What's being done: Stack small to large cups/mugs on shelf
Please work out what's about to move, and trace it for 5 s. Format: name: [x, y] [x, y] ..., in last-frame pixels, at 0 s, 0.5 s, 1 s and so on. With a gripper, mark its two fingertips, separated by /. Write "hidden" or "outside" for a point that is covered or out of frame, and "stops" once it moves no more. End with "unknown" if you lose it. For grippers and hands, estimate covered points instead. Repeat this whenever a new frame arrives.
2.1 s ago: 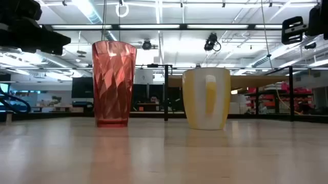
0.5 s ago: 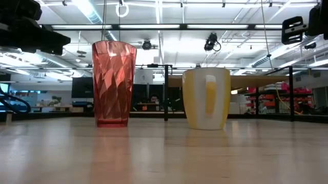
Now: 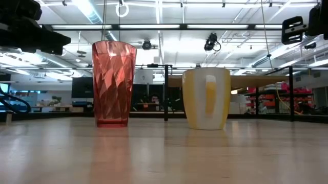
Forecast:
yellow and white striped mug: [207, 98] [207, 98] [207, 98] [207, 98] [207, 98] [207, 98] [207, 98] [207, 98] [203, 98] [195, 98] [186, 99]
robot's left gripper: [70, 42]/[68, 41] [72, 8]/[70, 6] outside outside outside outside [87, 26]/[86, 23] [83, 39]/[82, 38] [79, 43]/[79, 41] [78, 54]/[78, 52] [74, 57]/[73, 55]
robot's right gripper: outside outside outside outside outside outside [296, 37]/[292, 42] [264, 83]/[263, 85] [241, 96]/[240, 97] [216, 87]/[216, 88] [230, 82]/[230, 82]

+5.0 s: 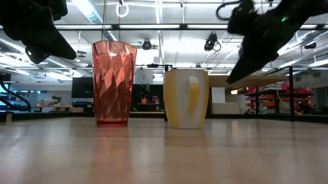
clear footed glass mug: hidden hidden hidden hidden hidden hidden [325, 101] [306, 101] [290, 101] [283, 100] [279, 98]
robot's left gripper: [74, 57]/[73, 55] [64, 69]/[63, 67] [65, 67]/[64, 66] [66, 67]/[65, 65] [66, 67]/[65, 65] [67, 66]/[67, 64] [67, 66]/[67, 65] [69, 65]/[69, 64] [74, 69]/[74, 66] [79, 56]/[78, 53] [76, 56]/[74, 52]
robot's right gripper: [230, 82]/[230, 82] [306, 54]/[305, 56] outside outside outside outside outside outside [305, 102]/[305, 102] [291, 104]/[291, 104] [284, 126]/[284, 126]

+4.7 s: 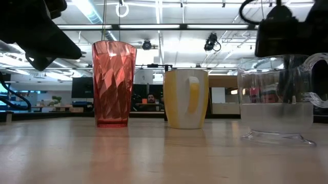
clear footed glass mug: [280, 99] [278, 98] [251, 97] [225, 96] [222, 96] [219, 96] [208, 96] [202, 96] stops
robot's left gripper: [79, 56]/[78, 53] [69, 53]/[67, 49] [68, 54]/[65, 48] [86, 57]/[83, 50] [100, 44]/[94, 33] [113, 56]/[103, 40] [132, 58]/[126, 43] [142, 60]/[138, 47] [152, 43]/[151, 30] [147, 8]/outside [152, 45]/[156, 35]
robot's right gripper: [284, 120]/[284, 120] [316, 115]/[316, 115] [312, 102]/[312, 102] [257, 98]/[257, 98] [286, 100]/[286, 100] [267, 80]/[267, 80] [230, 71]/[230, 72] [241, 79]/[239, 81] [238, 88]/[236, 90] [235, 90]/[233, 92] [236, 101]/[235, 103]

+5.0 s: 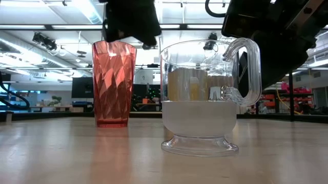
clear footed glass mug: [204, 96] [204, 96] [203, 96] [191, 96] [153, 86] [147, 95] [139, 81] [138, 55] [158, 26] [171, 30] [176, 37]
robot's left gripper: [152, 45]/[156, 35] [157, 65]/[161, 53] [156, 64]/[161, 53] [155, 64]/[160, 53] [139, 72]/[142, 63] [138, 72]/[141, 65] [133, 74]/[133, 72] [132, 63]/[132, 62] [152, 6]/[152, 6] [164, 33]/[164, 32] [171, 28]/[171, 28]
robot's right gripper: [236, 101]/[235, 103] [248, 100]/[246, 101] [242, 78]/[242, 78] [236, 113]/[236, 113] [198, 89]/[197, 90] [200, 93]/[200, 93] [200, 93]/[200, 93] [218, 107]/[218, 107] [241, 61]/[240, 61] [229, 59]/[229, 59] [214, 65]/[214, 65]

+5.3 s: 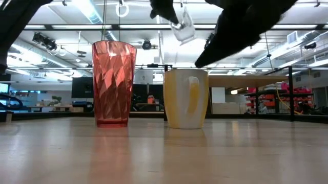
clear footed glass mug: [183, 27] [179, 45] [181, 48] [181, 52] [182, 56] [182, 60] [182, 66] stops
robot's left gripper: [177, 25]/[177, 25] [175, 39]/[175, 39] [176, 43]/[176, 43] [178, 50]/[178, 50] [178, 53]/[179, 53] [179, 55]/[179, 55] [180, 59]/[180, 58] [181, 58]/[182, 57] [166, 47]/[169, 46] [161, 60]/[163, 59] [170, 58]/[171, 57]
robot's right gripper: [197, 66]/[197, 66] [207, 32]/[207, 32] [202, 60]/[202, 60] [196, 60]/[196, 60] [192, 68]/[192, 68] [192, 68]/[192, 68] [192, 69]/[192, 69] [193, 70]/[193, 70] [194, 71]/[194, 71] [197, 67]/[197, 67] [193, 59]/[193, 59]

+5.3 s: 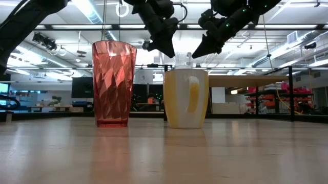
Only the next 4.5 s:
robot's left gripper: [172, 57]/[174, 56] [174, 60]/[176, 59] [158, 56]/[159, 55] [150, 35]/[151, 34] [151, 1]/outside [159, 16]/[160, 15] [168, 24]/[169, 23] outside outside outside
robot's right gripper: [192, 57]/[192, 57] [194, 59]/[194, 59] [203, 53]/[203, 53] [222, 24]/[222, 25] [253, 21]/[253, 22] [268, 27]/[267, 28] [271, 37]/[271, 38] [273, 70]/[272, 71] [224, 89]/[224, 90] [196, 91]/[197, 92]

